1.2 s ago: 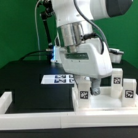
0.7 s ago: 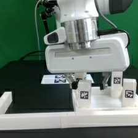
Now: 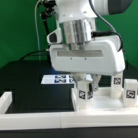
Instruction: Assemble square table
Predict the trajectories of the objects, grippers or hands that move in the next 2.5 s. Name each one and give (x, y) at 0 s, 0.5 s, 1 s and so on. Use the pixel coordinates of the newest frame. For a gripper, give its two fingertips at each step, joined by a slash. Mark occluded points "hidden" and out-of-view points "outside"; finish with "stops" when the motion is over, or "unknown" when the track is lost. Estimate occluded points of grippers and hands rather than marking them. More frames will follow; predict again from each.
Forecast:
gripper: (83, 89)/(92, 90) (90, 88)/(90, 92) (89, 88)/(86, 93) (91, 78)/(86, 86) (89, 65)/(85, 71) (89, 65)/(85, 71)

